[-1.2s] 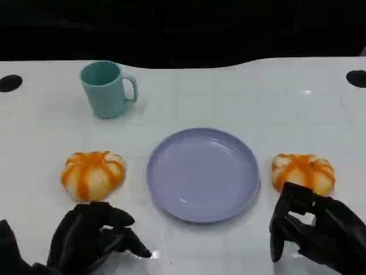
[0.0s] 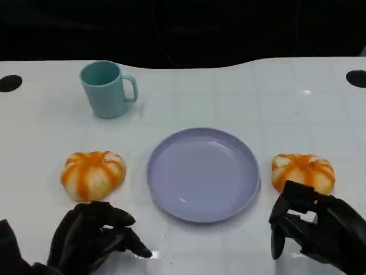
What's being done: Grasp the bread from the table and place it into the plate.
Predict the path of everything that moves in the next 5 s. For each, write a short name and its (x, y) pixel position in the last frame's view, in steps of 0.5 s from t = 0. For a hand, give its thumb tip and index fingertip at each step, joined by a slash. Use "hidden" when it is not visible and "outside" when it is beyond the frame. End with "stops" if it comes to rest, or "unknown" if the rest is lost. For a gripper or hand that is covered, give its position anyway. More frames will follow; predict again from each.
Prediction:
orange-striped bread roll: (303, 178) (303, 178) (303, 178) (303, 178) (303, 178) (303, 178) (302, 175) (300, 173) (289, 167) (271, 159) (253, 151)
right black robot hand: (275, 258)/(270, 222) (284, 230)/(269, 183) (292, 213)/(269, 158) (296, 214)/(269, 157) (300, 215)/(269, 156) (305, 210)/(272, 153) (307, 204)/(275, 155) (309, 198)/(277, 158) (298, 192)/(269, 156) (279, 186)/(254, 152) (259, 180)/(238, 148)

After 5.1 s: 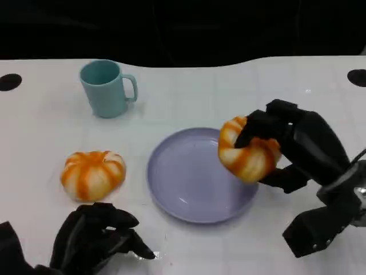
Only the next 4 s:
orange-striped bread roll: (250, 150) (222, 162) (205, 176) (190, 190) stops
right black robot hand: (255, 179)/(235, 147) (230, 191)/(205, 158) (219, 193)/(191, 155) (221, 195)/(193, 153) (241, 201)/(217, 170) (261, 207)/(241, 186) (272, 226)/(254, 202) (282, 248)/(264, 217) (291, 270)/(274, 231)

